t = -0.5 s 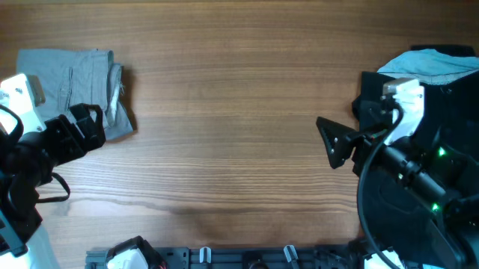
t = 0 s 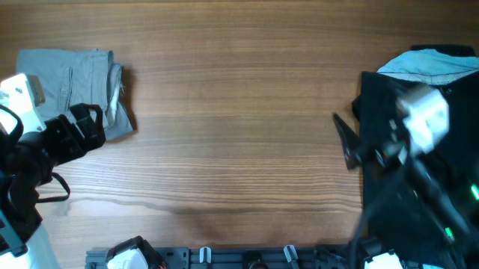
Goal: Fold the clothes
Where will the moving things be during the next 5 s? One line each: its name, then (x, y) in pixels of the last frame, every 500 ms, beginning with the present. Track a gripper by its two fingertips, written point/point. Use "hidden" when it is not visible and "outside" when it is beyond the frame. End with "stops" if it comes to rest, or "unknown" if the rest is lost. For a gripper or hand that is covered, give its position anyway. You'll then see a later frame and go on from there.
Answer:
robot's left gripper: (52, 125)/(100, 109) (52, 125)/(100, 109) (53, 125)/(100, 109) (53, 125)/(100, 109) (53, 125)/(100, 109) (53, 125)/(100, 109) (44, 104)/(100, 97) (81, 152)/(135, 153) (116, 145)/(156, 146) (103, 134)/(148, 136) (114, 141)/(155, 143)
robot's right gripper: (337, 115)/(392, 83) (337, 155)/(391, 129) (334, 141)/(383, 126) (328, 143)/(368, 134) stops

